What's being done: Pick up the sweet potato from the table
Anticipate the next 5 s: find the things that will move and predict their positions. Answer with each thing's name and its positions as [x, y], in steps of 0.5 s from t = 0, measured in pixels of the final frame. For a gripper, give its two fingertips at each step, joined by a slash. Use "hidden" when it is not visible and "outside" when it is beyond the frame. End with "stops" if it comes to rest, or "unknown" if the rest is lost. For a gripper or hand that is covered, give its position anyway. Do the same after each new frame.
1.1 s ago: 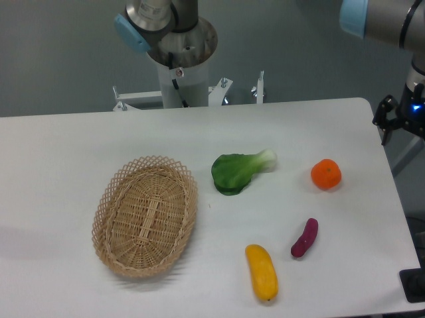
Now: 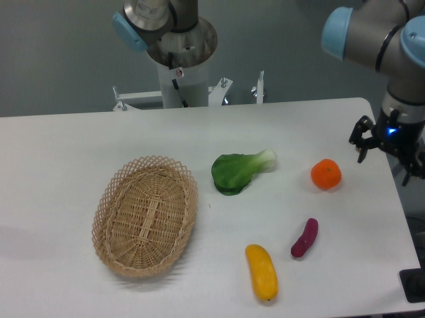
purple sweet potato: [305, 238] [305, 238] [305, 238] [305, 238] [305, 238] [305, 238] [310, 239] [339, 222] [380, 185] [411, 151] [418, 139]
gripper: [404, 182]/[362, 161] [376, 201]/[334, 186] [347, 240]/[309, 223] [325, 243]/[292, 226] [317, 246]/[285, 228] [311, 252]/[290, 240] [309, 250]/[300, 245] [338, 246]/[328, 240] [385, 197]/[373, 191] [416, 161]/[404, 155] [420, 152]/[408, 146]

